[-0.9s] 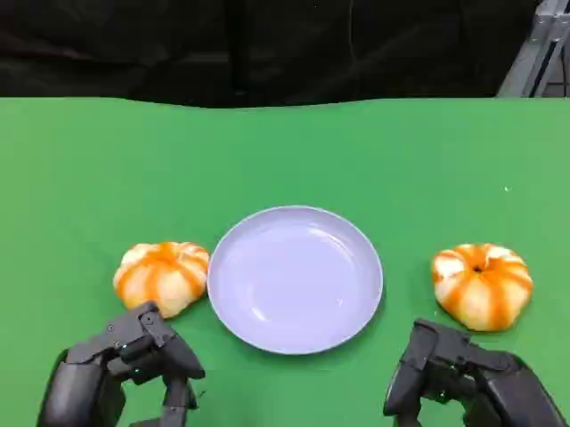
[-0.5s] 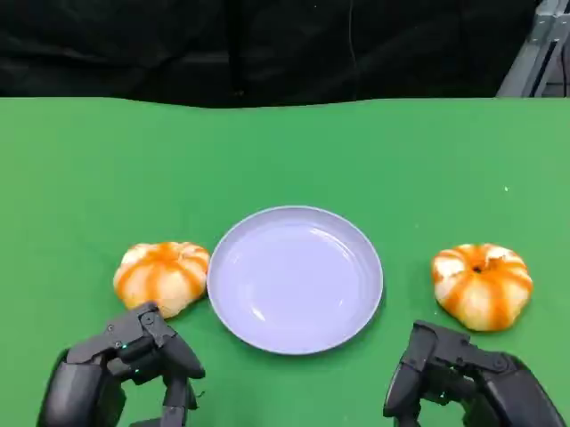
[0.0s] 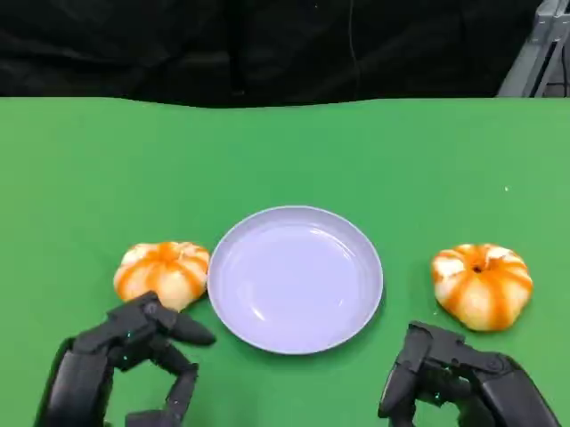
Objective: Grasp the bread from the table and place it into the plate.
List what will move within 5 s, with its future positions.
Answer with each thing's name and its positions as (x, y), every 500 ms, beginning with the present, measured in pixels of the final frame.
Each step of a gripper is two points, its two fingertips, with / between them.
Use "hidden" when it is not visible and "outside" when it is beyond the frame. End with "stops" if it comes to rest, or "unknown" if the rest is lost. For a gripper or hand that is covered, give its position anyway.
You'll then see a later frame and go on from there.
orange striped bread: (161, 278) (161, 278) (161, 278) (162, 278) (165, 278) (194, 235) (227, 231) (288, 253) (308, 276) (293, 293) (293, 293)
left gripper: (156, 349)/(215, 340) (159, 311)/(206, 259) (152, 306)/(185, 256) (148, 302)/(170, 254) (155, 302)/(174, 258) (186, 263)/(203, 210) (218, 263)/(237, 205) (275, 286)/(299, 227) (294, 305)/(317, 244) (271, 310)/(297, 231) (279, 326)/(294, 251)
right gripper: (395, 425)/(381, 414) (395, 425)/(380, 414) (393, 425)/(378, 421) (392, 425)/(376, 425) (390, 425)/(374, 425) (396, 425)/(381, 425) (402, 425)/(387, 425) (395, 425)/(380, 425) (392, 425)/(377, 425) (391, 425)/(376, 425) (386, 425)/(370, 425)

